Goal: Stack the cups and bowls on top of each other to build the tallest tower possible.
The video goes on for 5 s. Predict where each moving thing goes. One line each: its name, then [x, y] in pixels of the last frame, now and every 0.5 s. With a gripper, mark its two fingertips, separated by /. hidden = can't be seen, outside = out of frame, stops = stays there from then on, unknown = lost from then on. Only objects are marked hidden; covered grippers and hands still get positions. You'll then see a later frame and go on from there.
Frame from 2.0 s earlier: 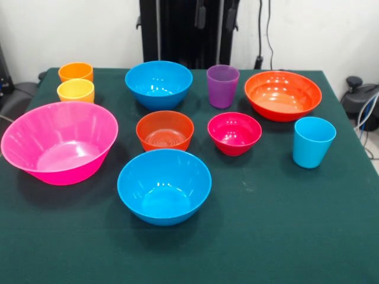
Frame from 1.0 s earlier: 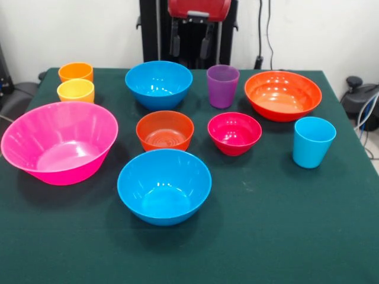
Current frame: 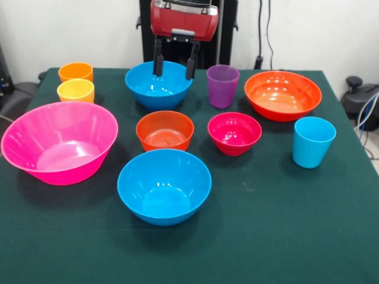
gripper: [188, 79]/[164, 76] [188, 80]/[165, 78] [199, 90]/[177, 89] [209, 92]/[186, 91] [214, 80]/[191, 79] [214, 72]/[190, 71] [214, 71]/[190, 69] [218, 76]/[196, 75] [211, 65]/[191, 63] [196, 66]/[177, 63] [192, 72]/[173, 69]

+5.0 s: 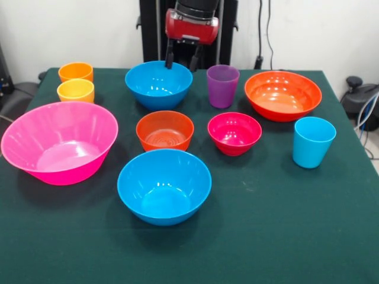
gripper: [192, 72]/[173, 69] [204, 53]/[187, 50] [211, 35]/[194, 31] [207, 45]/[190, 41] [209, 57]/[193, 54] [220, 50]/[204, 47] [225, 43]/[210, 40] [227, 43]/[211, 40] stops

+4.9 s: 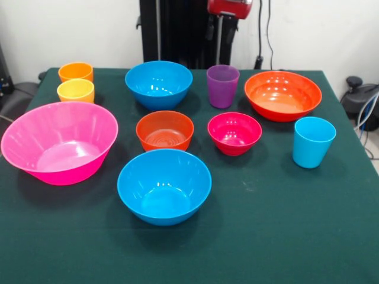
gripper: [229, 43]/[214, 40] [231, 43]/[215, 40] [233, 43]/[218, 41] [230, 52]/[216, 49] [226, 58]/[211, 55] [225, 58]/[211, 55] [223, 62]/[209, 58] [221, 67]/[207, 63] [219, 69]/[205, 64] [220, 71]/[205, 67] [224, 67]/[209, 62]

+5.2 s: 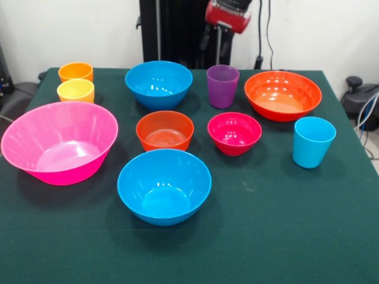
gripper: [222, 57]/[207, 51] [216, 32]/[201, 24] [216, 38]/[200, 31] [224, 56]/[207, 51] [227, 64]/[211, 60] [225, 65]/[210, 60] [223, 71]/[208, 66] [224, 79]/[209, 74] [229, 78]/[213, 73] [230, 75]/[213, 70] [218, 43]/[202, 36]

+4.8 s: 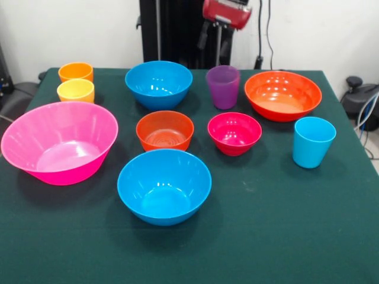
gripper: [221, 57]/[205, 51] [215, 35]/[199, 28] [217, 37]/[201, 30] [226, 51]/[210, 45] [230, 57]/[214, 52] [228, 59]/[212, 53] [228, 64]/[211, 59] [233, 73]/[216, 68] [236, 81]/[219, 77] [236, 89]/[219, 85] [235, 90]/[218, 85]

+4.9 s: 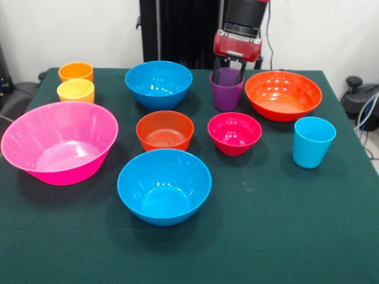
gripper: [235, 90]/[218, 85] [236, 89]/[219, 85] [235, 74]/[217, 69] [227, 57]/[209, 52] [218, 63]/[200, 57] [208, 70]/[192, 64] [209, 71]/[193, 65] [235, 37]/[217, 30] [231, 29]/[214, 22] [217, 50]/[200, 43] [220, 57]/[203, 50]

